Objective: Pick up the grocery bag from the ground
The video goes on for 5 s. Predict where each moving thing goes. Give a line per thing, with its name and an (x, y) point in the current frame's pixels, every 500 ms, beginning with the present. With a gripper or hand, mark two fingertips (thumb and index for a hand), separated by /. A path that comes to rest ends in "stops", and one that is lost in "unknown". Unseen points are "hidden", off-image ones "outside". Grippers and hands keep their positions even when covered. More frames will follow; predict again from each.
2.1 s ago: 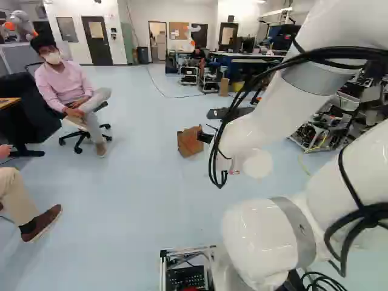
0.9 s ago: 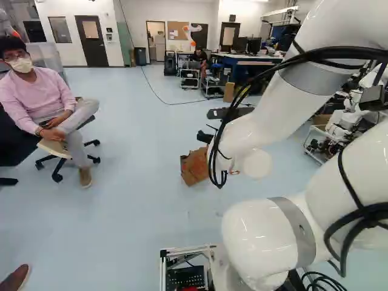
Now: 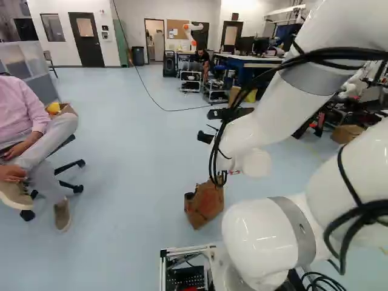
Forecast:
human hand on the left: (21, 170)/(27, 176) (19, 173)/(25, 181) (19, 173)/(24, 181) (17, 173)/(23, 180) (17, 173)/(23, 180) (18, 173)/(23, 181) (17, 173)/(23, 181) (15, 173)/(20, 181) stops
robot's right gripper: (200, 133)/(226, 131) (200, 133)/(226, 131) (200, 135)/(225, 135) (203, 138)/(228, 141) (204, 140)/(227, 146) (199, 146)/(220, 155) (197, 148)/(215, 159) (195, 156)/(210, 170) (195, 164)/(209, 178) (196, 171)/(209, 185) (197, 178)/(210, 191)

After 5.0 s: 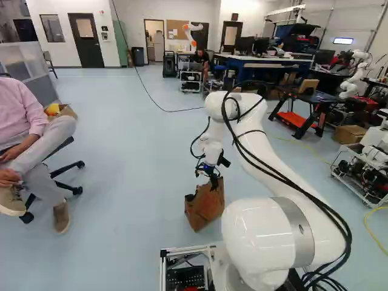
brown paper grocery bag: (205, 204) (205, 204) (204, 203) (204, 202) (204, 200) (205, 196) (206, 193) (210, 187) (215, 179) (217, 175) (218, 174)
human hand on the left: (15, 174)/(19, 181) (13, 174)/(18, 182) (15, 173)/(21, 181) (20, 172)/(25, 179) (22, 170)/(28, 178) (21, 171)/(27, 179) (17, 173)/(23, 180) (14, 174)/(19, 182) (12, 174)/(16, 183) (10, 175)/(15, 184) (9, 175)/(14, 185)
robot's right gripper: (197, 178)/(210, 191) (198, 184)/(210, 197) (198, 187)/(209, 199) (203, 194)/(204, 195) (203, 192)/(204, 192) (204, 187)/(205, 188) (206, 184)/(206, 184) (209, 178)/(209, 179) (214, 170)/(214, 171) (216, 164)/(217, 164) (217, 165)/(217, 165)

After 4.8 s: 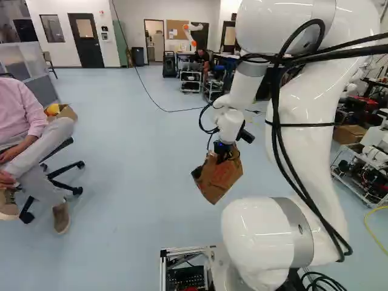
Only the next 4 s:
brown paper grocery bag: (218, 173) (218, 174) (221, 172) (226, 167) (227, 157) (223, 147) (218, 138) (213, 132) (210, 129)
human hand on the left: (10, 175)/(14, 185) (9, 176)/(13, 185) (14, 173)/(19, 181) (17, 173)/(23, 181) (15, 174)/(20, 182) (13, 175)/(18, 183) (12, 175)/(17, 184) (15, 147)/(15, 156) (18, 128)/(13, 137)
robot's right gripper: (217, 164)/(217, 164) (217, 164)/(218, 165) (220, 163)/(220, 163) (223, 158)/(223, 158) (224, 149)/(225, 149) (221, 140)/(222, 140) (216, 134)/(216, 134) (212, 131)/(213, 131) (212, 131)/(212, 131)

